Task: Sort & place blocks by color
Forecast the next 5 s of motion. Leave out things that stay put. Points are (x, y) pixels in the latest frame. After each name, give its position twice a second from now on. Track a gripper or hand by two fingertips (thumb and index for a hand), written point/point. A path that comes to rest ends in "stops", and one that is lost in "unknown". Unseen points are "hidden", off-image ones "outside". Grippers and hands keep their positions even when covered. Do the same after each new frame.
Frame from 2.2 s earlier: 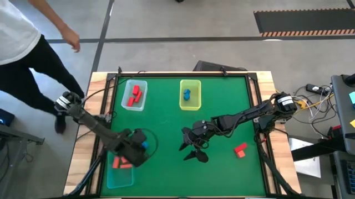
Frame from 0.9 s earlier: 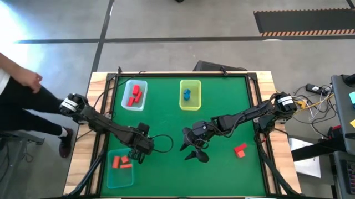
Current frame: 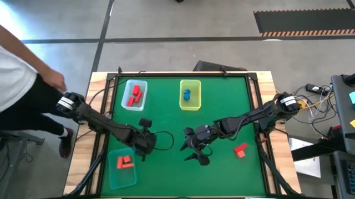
blue cylinder block: hidden hidden hidden hidden (166, 143) (176, 145) (179, 145) (180, 144) (187, 117) (194, 94) (195, 96)
human hand: (63, 82)/(65, 91) (77, 77)/(76, 84) (78, 77)/(75, 85) (62, 81)/(59, 90) (39, 84)/(34, 94) outside outside outside outside (47, 98)/(43, 106) (17, 102)/(12, 107)
robot's left gripper: (151, 136)/(151, 137) (152, 146)/(152, 147) (147, 147)/(146, 156) (148, 147)/(147, 152) (165, 140)/(165, 145) (181, 143)/(181, 149) (183, 142)/(183, 147) (183, 139)/(183, 150) (167, 122)/(171, 132) (164, 122)/(169, 131) (159, 128)/(165, 135)
robot's right gripper: (185, 160)/(181, 151) (190, 157)/(187, 147) (190, 155)/(188, 145) (191, 155)/(188, 145) (186, 150)/(184, 140) (180, 150)/(178, 139) (179, 149)/(177, 140) (178, 147)/(177, 141) (184, 119)/(186, 115) (190, 91)/(195, 87) (187, 101)/(192, 95)

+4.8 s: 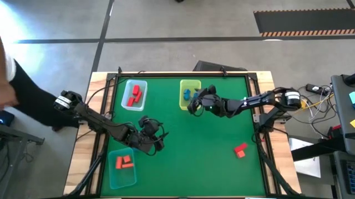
small blue block: (136, 148) (136, 148) hidden hidden hidden (166, 132) (173, 133) (179, 134) hidden hidden hidden
robot's left gripper: (163, 124)/(169, 132) (136, 133)/(144, 137) (131, 139)/(140, 143) (133, 142)/(139, 145) (138, 139)/(138, 139) (162, 128)/(162, 129) (177, 131)/(177, 131) (182, 132)/(182, 132) (182, 130)/(183, 134) (176, 125)/(178, 135) (175, 126)/(178, 135)
robot's right gripper: (188, 95)/(194, 89) (186, 106)/(191, 100) (186, 106)/(191, 100) (186, 106)/(191, 100) (186, 106)/(190, 100) (182, 123)/(185, 115) (180, 141)/(179, 130) (179, 139)/(178, 129) (179, 136)/(178, 133) (195, 98)/(197, 97) (191, 99)/(195, 95)

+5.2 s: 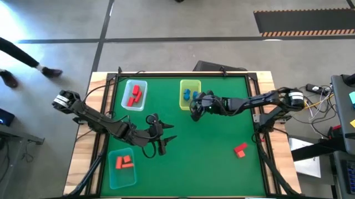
orange cube: (241, 154) (241, 154) (241, 154) hidden hidden hidden (176, 147) (174, 146) stops
robot's left gripper: (174, 127)/(177, 136) (172, 128)/(174, 136) (172, 128)/(174, 136) (171, 128)/(174, 136) (171, 128)/(174, 136) (172, 128)/(174, 137) (172, 142)/(172, 152) (173, 141)/(174, 150) (173, 138)/(174, 148) (174, 140)/(175, 149) (175, 143)/(176, 149)
robot's right gripper: (189, 105)/(193, 100) (210, 152)/(212, 148) (239, 157)/(246, 152) (238, 159)/(245, 154) (240, 158)/(244, 156) (214, 162)/(216, 158) (181, 153)/(181, 148) (173, 149)/(172, 145) stops

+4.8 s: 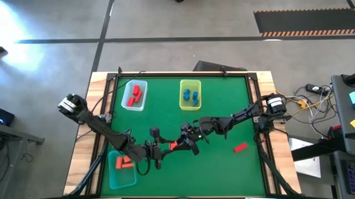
orange cube: (173, 145) (172, 148) (165, 169) hidden hidden (130, 175) (129, 176) hidden hidden hidden (129, 176)
robot's left gripper: (175, 142)/(175, 149) (174, 146)/(175, 151) (167, 166)/(167, 171) (129, 178)/(131, 182) (122, 174)/(125, 179) (121, 173)/(125, 178) (125, 171)/(128, 176) (134, 172)/(136, 178) (151, 166)/(151, 170) (152, 152)/(152, 152) (147, 136)/(147, 136)
robot's right gripper: (173, 147)/(172, 144) (173, 144)/(171, 139) (171, 131)/(171, 125) (172, 131)/(171, 125) (172, 132)/(171, 127) (172, 132)/(171, 126) (170, 131)/(169, 124) (170, 130)/(168, 124) (174, 129)/(172, 122) (195, 111)/(199, 104) (215, 124)/(219, 118)

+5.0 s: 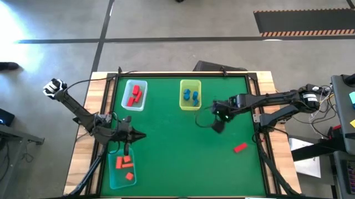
long red block: (240, 148) hidden hidden hidden (182, 127) (161, 100) (149, 90) (147, 88) (143, 89) (140, 92) (140, 95)
robot's left gripper: (147, 136)/(147, 136) (147, 134)/(147, 134) (147, 135)/(147, 135) (147, 133)/(147, 133) (146, 125)/(146, 125) (142, 120)/(142, 120) stops
robot's right gripper: (215, 124)/(219, 118) (238, 150)/(238, 141) (240, 153)/(239, 146) (230, 150)/(230, 147) (183, 130)/(183, 126) (161, 101)/(162, 98) (149, 91)/(150, 88) (148, 88)/(149, 86) (145, 90)/(147, 88) (137, 91)/(139, 89) (135, 94)/(139, 88)

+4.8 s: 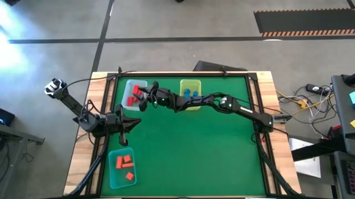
robot's left gripper: (141, 120)/(141, 120) (140, 124)/(140, 124) (130, 133)/(130, 133) (136, 119)/(136, 119) (135, 110)/(135, 110) (136, 103)/(136, 103) (138, 102)/(138, 102) (139, 104)/(139, 104) stops
robot's right gripper: (136, 93)/(140, 87) (133, 98)/(136, 91) (148, 106)/(151, 99) (173, 117)/(174, 109) (191, 112)/(193, 103) (207, 106)/(209, 98) (213, 108)/(214, 100) (211, 109)/(213, 101) stops

